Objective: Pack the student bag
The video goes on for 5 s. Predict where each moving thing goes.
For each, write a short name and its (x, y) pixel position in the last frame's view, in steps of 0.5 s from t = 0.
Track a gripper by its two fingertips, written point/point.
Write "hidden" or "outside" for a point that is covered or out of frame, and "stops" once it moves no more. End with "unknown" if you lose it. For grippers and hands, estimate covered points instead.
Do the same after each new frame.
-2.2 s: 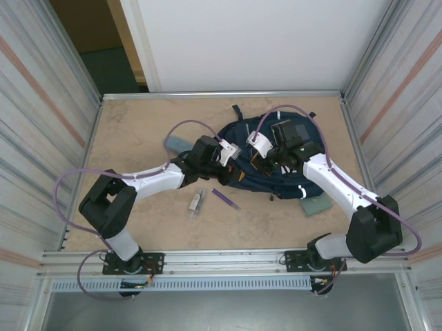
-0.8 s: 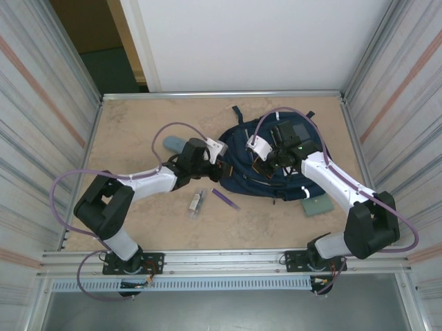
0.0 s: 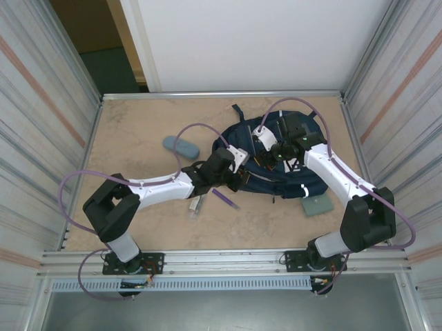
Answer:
left gripper: (249, 175)/(247, 182) (250, 177)/(247, 184) (243, 172)/(241, 178) (238, 168)/(236, 174) (239, 170)/(238, 175) (246, 172)/(244, 180) (253, 172)/(251, 180) (252, 173)/(250, 180) (243, 171)/(242, 177) (230, 171)/(228, 178) (238, 175)/(235, 182)

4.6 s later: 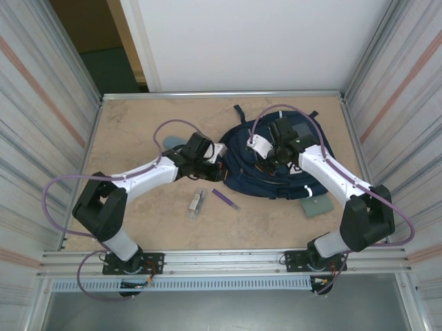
navy backpack: (276, 156) (276, 156) (276, 156) (275, 157) (273, 159) (272, 159) (276, 159) (277, 158) (278, 157) (261, 147) (239, 145)
green wallet: (316, 204) (316, 204) (316, 204) (316, 205) (316, 206) (316, 206) (320, 206) (323, 208) (325, 211) stops
left gripper: (227, 172)/(225, 179) (241, 176)/(238, 183) (243, 175)/(240, 181) (234, 171)/(231, 177) (227, 166)/(224, 171) (224, 161)/(221, 165) (242, 161)/(239, 167) (239, 162)/(236, 168) (236, 164)/(233, 170) (229, 166)/(227, 171) (246, 169)/(244, 176)
right gripper: (256, 165)/(261, 170) (257, 165)/(262, 170) (256, 165)/(261, 171) (252, 169)/(257, 174) (249, 174)/(254, 179) (247, 174)/(251, 179) (256, 170)/(256, 180) (259, 178)/(261, 188) (261, 186)/(266, 196) (260, 174)/(265, 180) (270, 156)/(270, 165)

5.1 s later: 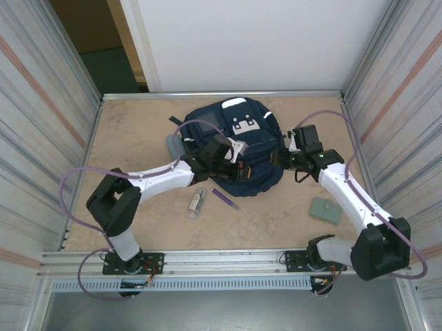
navy backpack: (235, 146) (240, 147) (242, 147) (245, 148) (249, 149) (253, 149) (254, 150) (256, 150) (251, 150) (249, 150) (243, 150)
left gripper: (251, 170)/(249, 177) (259, 174)/(257, 181) (259, 174)/(256, 181) (255, 173)/(253, 180) (251, 173)/(249, 179) (247, 172)/(245, 178) (237, 164)/(235, 170) (225, 153)/(222, 161) (251, 194)/(249, 199) (264, 184)/(262, 191) (258, 164)/(257, 169)
right gripper: (272, 152)/(271, 162) (264, 159)/(273, 178) (265, 162)/(271, 174) (267, 165)/(272, 174) (269, 167)/(274, 177) (270, 170)/(276, 179) (270, 167)/(280, 182) (270, 163)/(284, 185) (277, 170)/(285, 182) (269, 161)/(276, 170) (266, 148)/(271, 161)

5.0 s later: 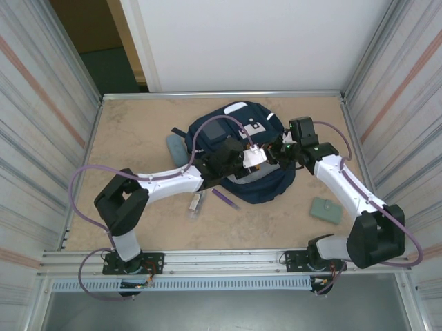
navy backpack: (243, 150) (244, 148) (242, 147) (242, 147) (242, 147) (242, 147) (243, 147) (244, 147) (248, 148) (256, 152) (261, 154)
green wallet: (326, 210) (326, 210) (326, 210) (300, 193) (298, 194) (295, 191) (290, 180) (284, 165) (273, 151) (259, 144) (257, 143)
left gripper: (258, 164)/(257, 169) (253, 159)/(251, 163) (249, 158)/(247, 162) (250, 152)/(248, 156) (250, 151)/(248, 155) (250, 151)/(248, 155) (250, 147)/(248, 151) (251, 141)/(248, 145) (252, 135)/(250, 139) (257, 132)/(255, 136) (261, 131)/(259, 135)
right gripper: (266, 148)/(271, 161) (298, 162)/(314, 189) (327, 198)/(334, 221) (298, 184)/(311, 199) (294, 181)/(311, 202) (295, 185)/(308, 203) (294, 179)/(303, 193) (290, 166)/(297, 177) (279, 154)/(285, 163) (262, 145)/(267, 154) (254, 140)/(259, 152)

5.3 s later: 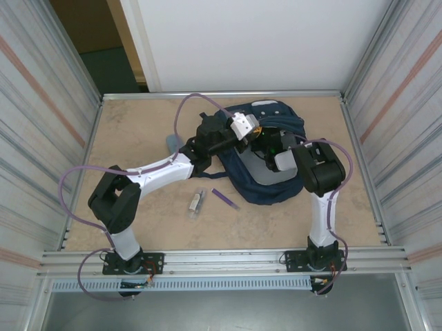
light blue glasses case: (178, 150) (178, 150) (178, 150) (178, 150) (178, 150) (178, 150) (177, 151) (184, 155) (223, 163) (253, 169) (283, 171)
left gripper: (261, 129)/(259, 133) (257, 134)/(255, 138) (254, 138)/(252, 142) (250, 143)/(248, 147) (221, 134)/(221, 143) (197, 131)/(193, 143) (190, 150)/(166, 158) (195, 157)/(178, 164) (232, 164)/(223, 173) (257, 168)/(253, 178) (261, 172)/(256, 182)
right gripper: (251, 138)/(254, 150) (260, 141)/(266, 156) (270, 144)/(277, 163) (279, 147)/(289, 170) (272, 151)/(275, 167) (265, 155)/(264, 165) (260, 158)/(259, 169) (254, 158)/(254, 170) (251, 151)/(259, 166) (256, 149)/(268, 165) (289, 156)/(298, 172)

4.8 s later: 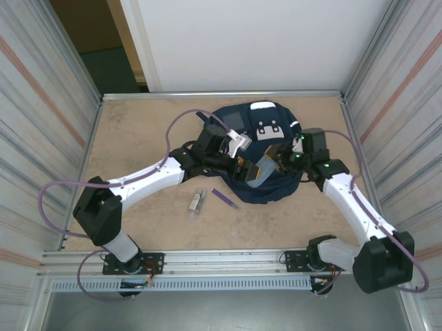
navy backpack: (255, 151) (255, 151) (255, 149) (258, 149) (263, 154) (264, 151) (263, 151) (263, 150) (259, 149) (257, 148) (255, 148)
light blue glasses case: (264, 170) (303, 173) (303, 179) (287, 179) (266, 159) (260, 148) hidden hidden hidden hidden hidden
left gripper: (262, 169)/(258, 179) (260, 177)/(255, 185) (258, 173)/(255, 177) (264, 145)/(261, 150) (268, 128)/(265, 135) (268, 123)/(265, 130) (266, 123)/(263, 130) (265, 123)/(263, 130) (256, 128)/(254, 135) (249, 139)/(247, 148) (224, 175)/(223, 186)
right gripper: (267, 152)/(277, 168) (312, 161)/(320, 177) (312, 166)/(319, 182) (294, 164)/(303, 180) (273, 146)/(280, 162) (269, 139)/(273, 153) (264, 139)/(268, 153) (261, 138)/(264, 151) (267, 139)/(277, 158) (269, 171)/(270, 184) (259, 177)/(258, 187)

